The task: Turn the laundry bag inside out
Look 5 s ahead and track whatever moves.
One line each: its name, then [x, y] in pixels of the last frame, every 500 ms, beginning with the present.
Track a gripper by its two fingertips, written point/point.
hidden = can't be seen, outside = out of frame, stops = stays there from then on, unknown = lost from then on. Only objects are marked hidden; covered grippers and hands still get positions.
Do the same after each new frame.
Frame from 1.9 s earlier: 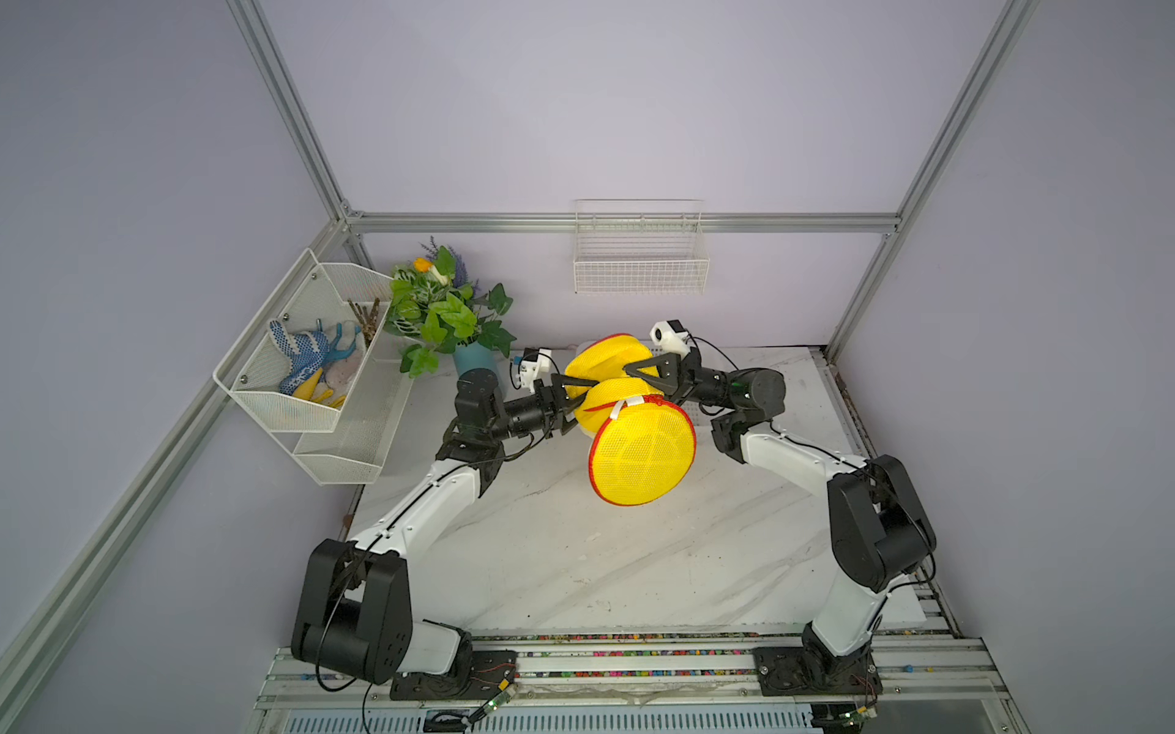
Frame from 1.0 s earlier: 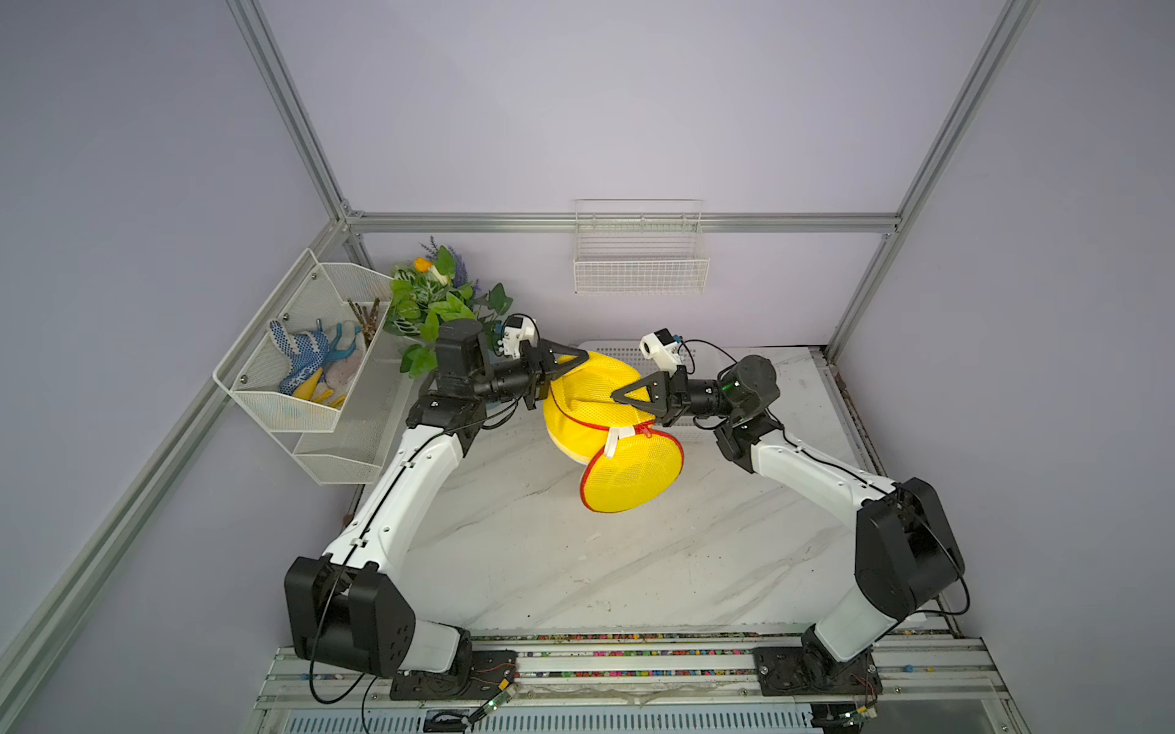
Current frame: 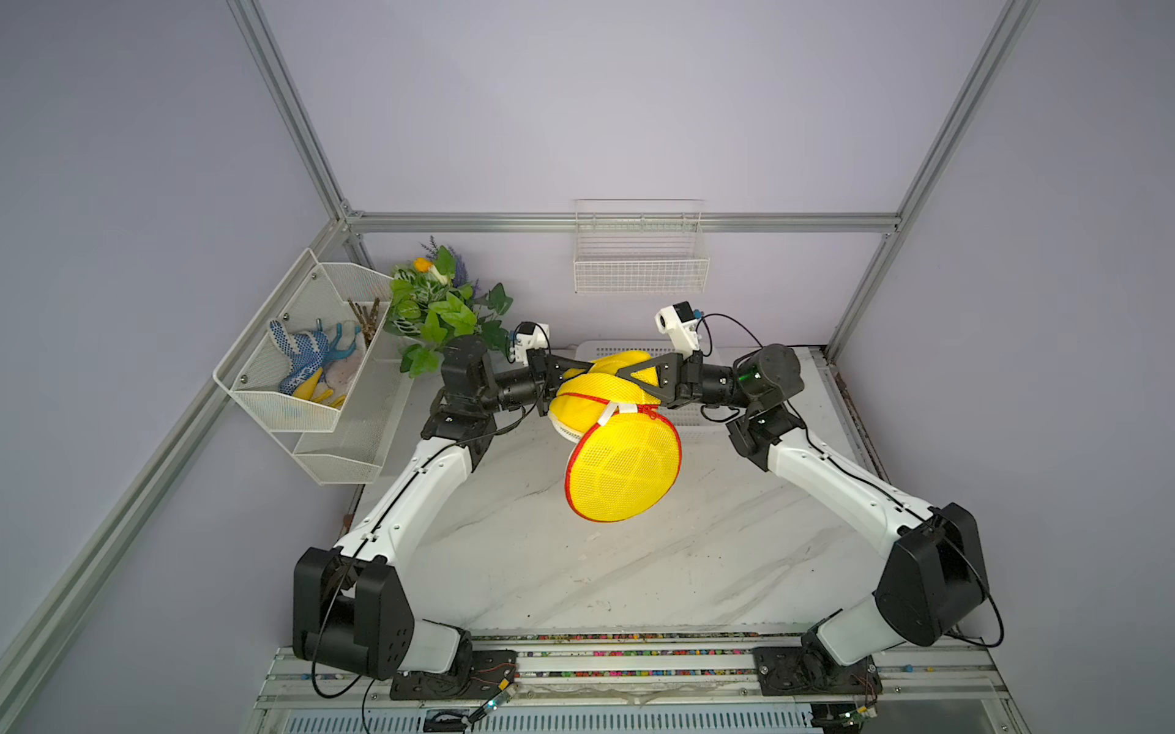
yellow mesh laundry bag: [617, 435] [642, 357] [642, 372] [641, 387] [635, 392] [629, 397] [624, 415] [617, 451] [618, 466] [623, 463] [627, 458]
robot's left gripper: [595, 373]/[595, 370] [586, 383]/[586, 374] [585, 364]/[583, 337] [588, 352]/[585, 325] [597, 372]/[598, 362] [588, 370]/[588, 369] [588, 369]/[590, 362] [575, 352]/[579, 327] [576, 360]/[579, 337] [586, 392]/[590, 371] [609, 405]/[613, 391]
robot's right gripper: [623, 369]/[622, 371] [667, 316]/[668, 314] [654, 343]/[656, 342] [648, 361]/[649, 361] [638, 364]/[639, 363] [630, 340]/[628, 342] [623, 379]/[621, 381] [613, 429]/[613, 430] [615, 432]/[614, 433] [621, 419]/[620, 420] [627, 416]/[626, 417]

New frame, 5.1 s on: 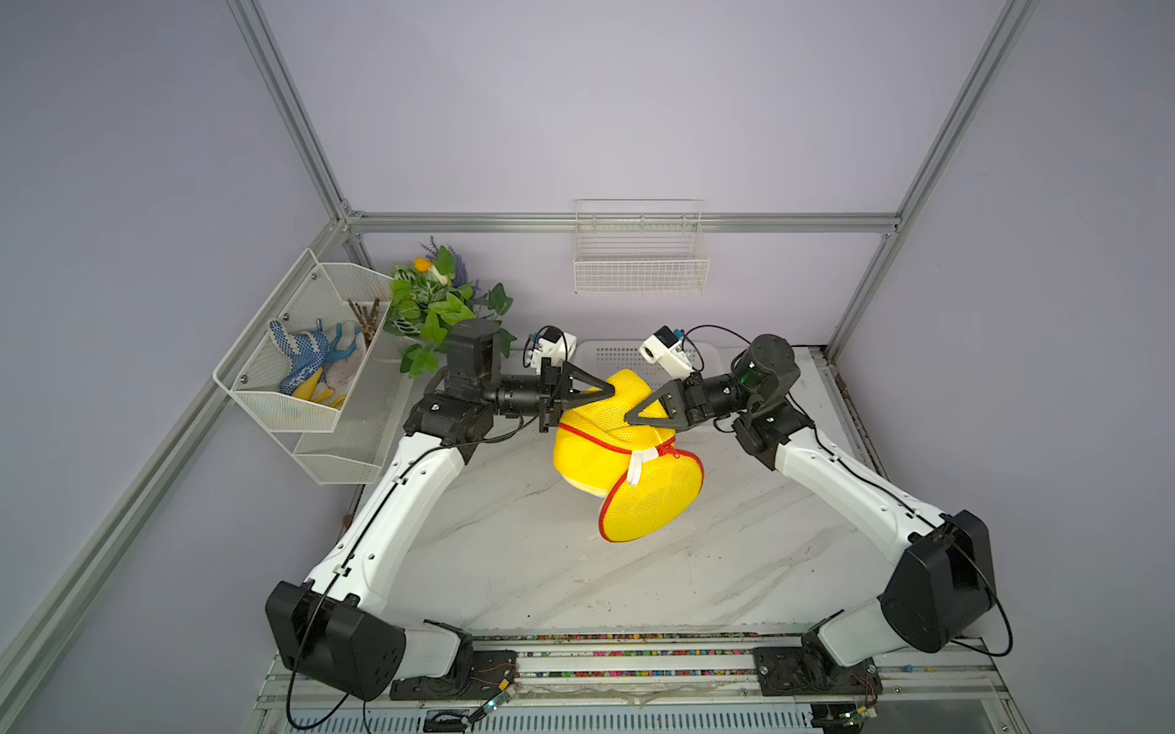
yellow mesh laundry bag: [628, 457] [635, 457] [597, 450] [586, 439] [593, 426] [599, 413] [599, 409] [604, 418] [619, 417] [615, 380] [624, 350]
robot's left gripper: [611, 407]/[615, 393] [627, 418]/[628, 416] [592, 430]/[595, 429] [586, 410]/[589, 409] [598, 392]/[601, 391] [597, 394]/[600, 394] [589, 378]/[593, 377] [583, 375]/[593, 369] [610, 363]/[612, 360] [605, 314]/[604, 312] [591, 369]/[589, 366]
robot's right gripper: [628, 416]/[627, 417] [632, 417]/[631, 419] [662, 368]/[675, 381] [623, 420]/[636, 445] [599, 396]/[604, 425] [595, 411]/[595, 413] [593, 424]/[594, 426] [612, 448]/[613, 450] [618, 441]/[619, 443] [628, 388]/[628, 389] [662, 336]/[660, 337]

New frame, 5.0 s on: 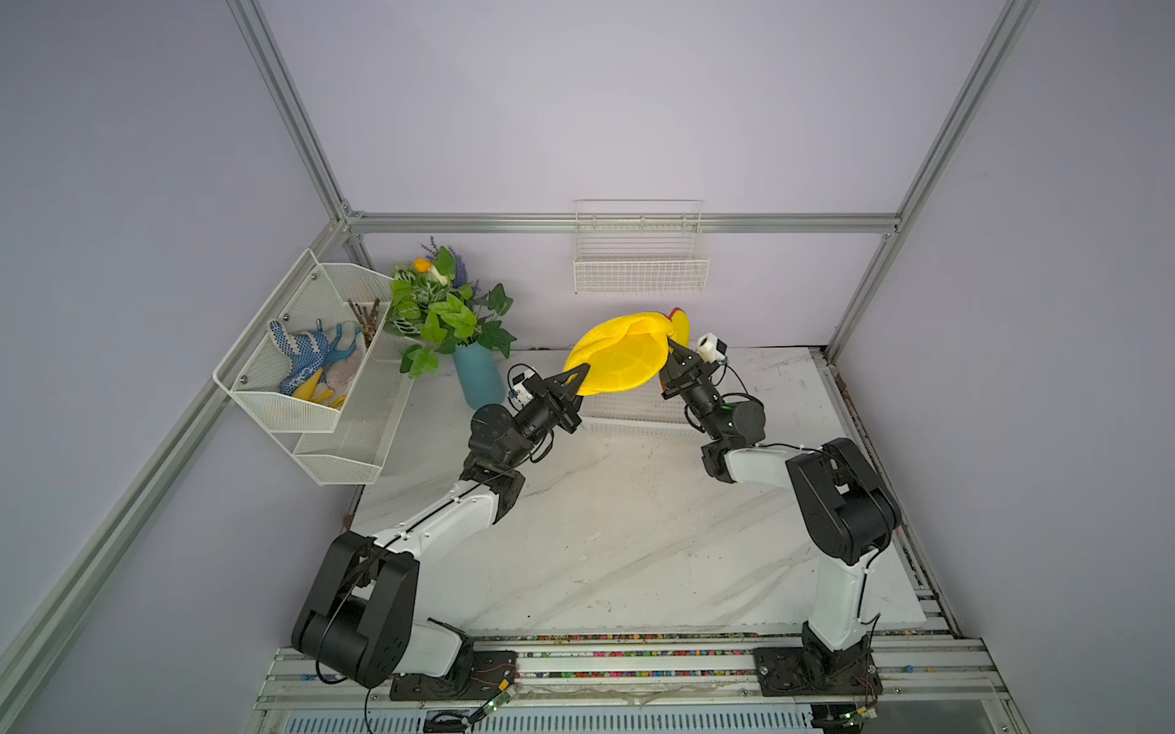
yellow mesh laundry bag: [624, 350] [632, 341] [632, 367] [618, 380] [615, 384] [626, 381] [630, 380] [634, 366] [623, 358] [633, 358] [658, 393]
robot's left gripper: [591, 369]/[589, 366] [620, 369]/[619, 367] [611, 364]/[611, 362] [600, 349]/[599, 347] [616, 355]/[616, 353] [591, 376]/[592, 354] [585, 372]/[586, 362] [584, 373]/[584, 372] [623, 407]/[623, 407] [561, 418]/[576, 388] [587, 408]/[636, 398]
robot's right gripper: [662, 336]/[660, 337] [639, 323]/[638, 325] [676, 350]/[672, 373] [655, 377]/[650, 411] [641, 363]/[638, 374] [647, 360]/[647, 363] [654, 367]/[653, 369] [669, 346]/[667, 348] [634, 326]/[632, 328] [648, 330]/[648, 332] [645, 376]/[647, 378]

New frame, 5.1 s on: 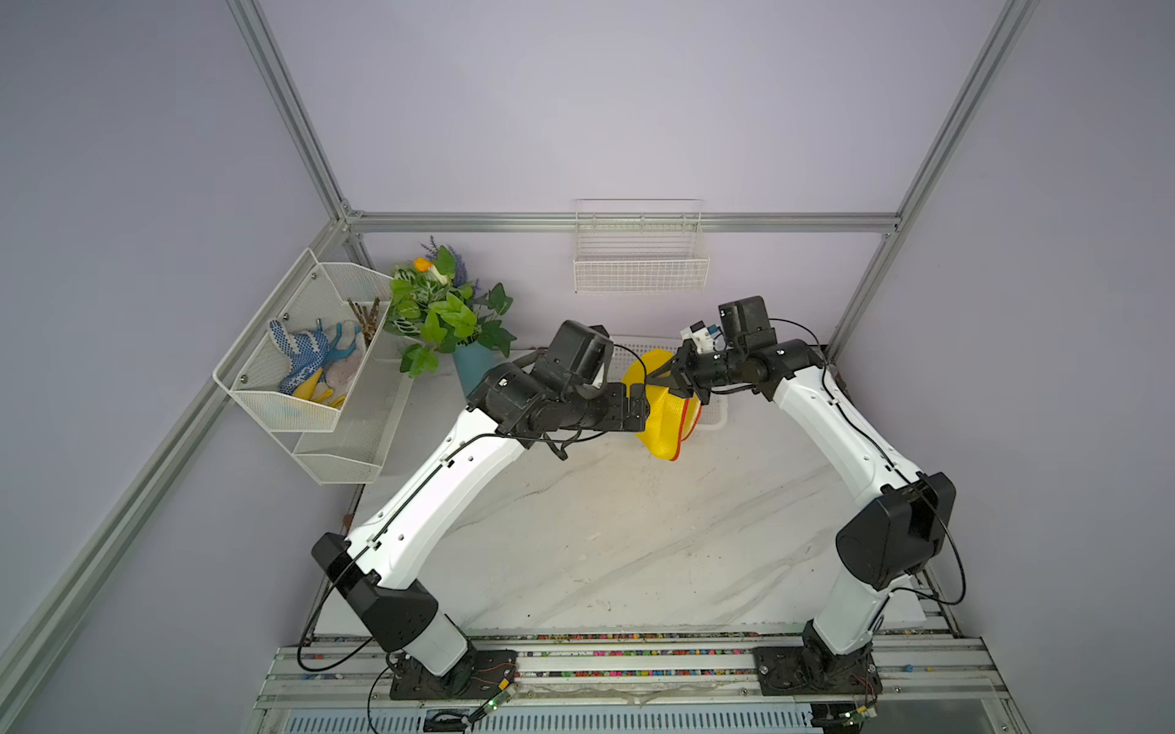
yellow mesh laundry bag: [663, 402] [663, 404] [662, 404] [661, 408] [651, 408] [622, 389] [619, 392] [621, 400] [636, 403] [663, 399] [645, 416]
robot's left gripper: [594, 409]/[647, 409] [590, 411]/[641, 430] [626, 396]/[670, 410] [629, 400]/[644, 405] [583, 383]/[585, 384] [557, 381]/[559, 381] [561, 384]/[563, 384] [556, 387]/[557, 387] [554, 391]/[571, 390] [535, 378]/[587, 383] [601, 395]/[646, 407]
robot's right gripper: [645, 380]/[647, 382] [642, 382]/[643, 385] [638, 377]/[640, 379] [637, 371]/[638, 373] [659, 334]/[658, 362] [680, 304]/[679, 327] [648, 352]/[650, 369] [644, 357]/[639, 374] [636, 372]/[636, 373] [652, 365]/[652, 366] [645, 368]/[646, 369]

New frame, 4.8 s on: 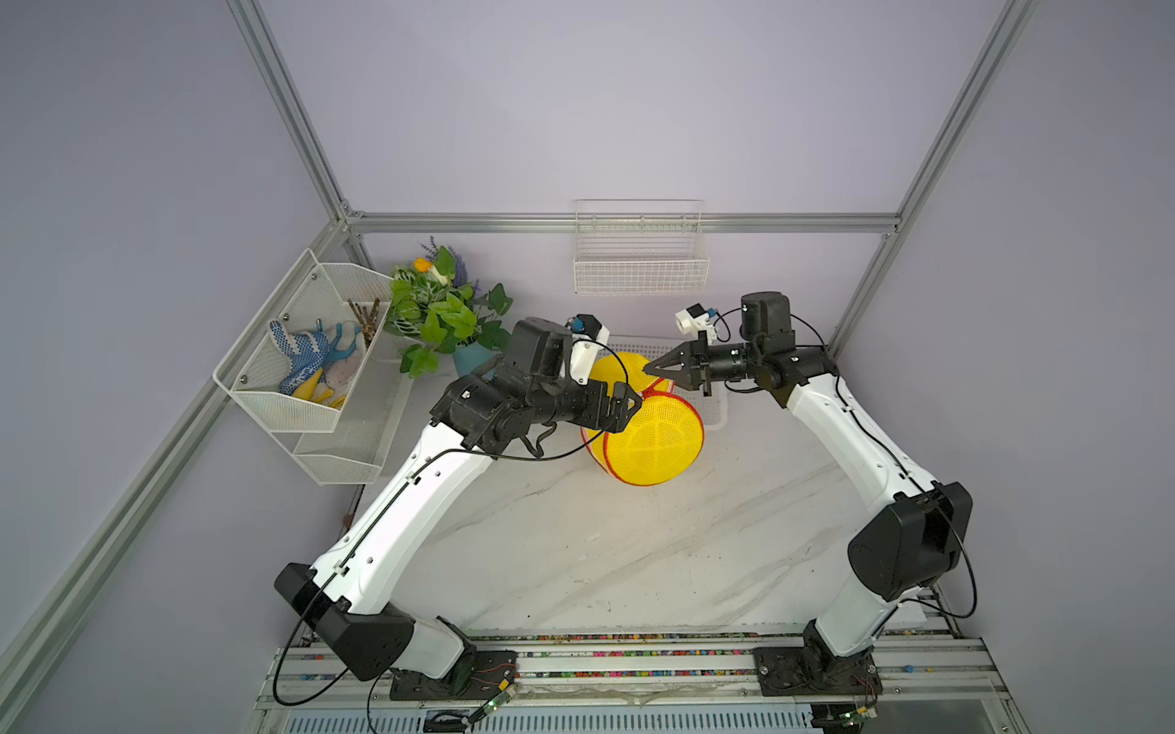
yellow mesh laundry bag: [641, 420] [651, 410] [649, 415] [648, 419] [655, 423] [661, 429] [633, 429] [622, 435] stops
robot's left gripper: [593, 391]/[640, 402] [608, 421]/[650, 435] [586, 404]/[630, 425] [595, 397]/[638, 422] [610, 421]/[636, 437] [628, 431]/[629, 432] [613, 428]/[615, 428] stops
robot's right gripper: [647, 369]/[647, 370] [644, 366]/[644, 367] [643, 369]/[643, 371] [638, 374]/[638, 375] [637, 375]/[637, 377] [632, 385]/[633, 387] [653, 356]/[656, 378] [647, 375]/[653, 382] [622, 400]/[630, 407] [613, 397]/[622, 405] [608, 397]/[614, 403]

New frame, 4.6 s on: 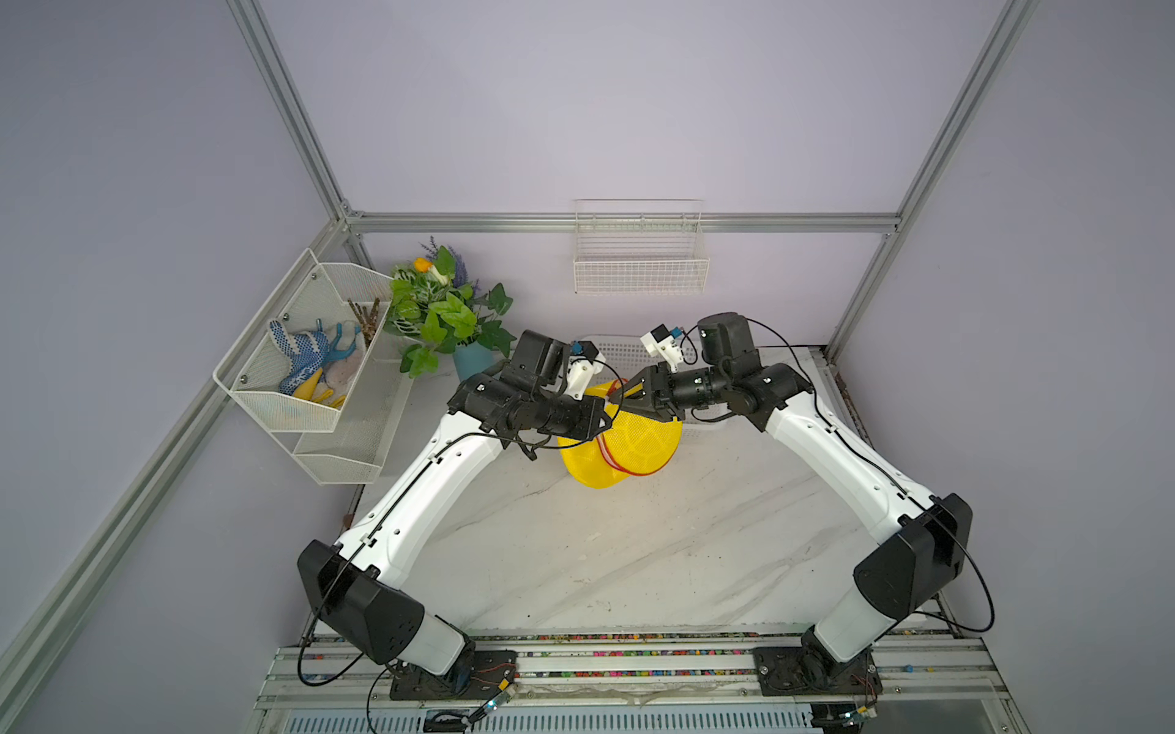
yellow mesh laundry bag: [619, 431] [616, 430] [613, 428] [618, 422] [643, 408] [624, 428] [635, 426] [599, 410] [607, 405] [641, 398] [666, 397]
robot's left gripper: [608, 423]/[610, 424] [609, 424]/[610, 424] [607, 423]/[609, 423] [591, 424]/[593, 425] [565, 421]/[607, 436] [605, 396]/[647, 418] [623, 398]/[635, 406] [619, 403]/[621, 404] [598, 414]/[599, 415] [584, 416]/[611, 428] [616, 397]/[644, 413]
robot's right gripper: [611, 398]/[619, 406] [607, 397]/[613, 403] [611, 399]/[612, 399] [636, 381]/[636, 382] [638, 377]/[638, 378] [632, 391]/[632, 391] [627, 390]/[628, 391] [644, 382]/[644, 383] stops

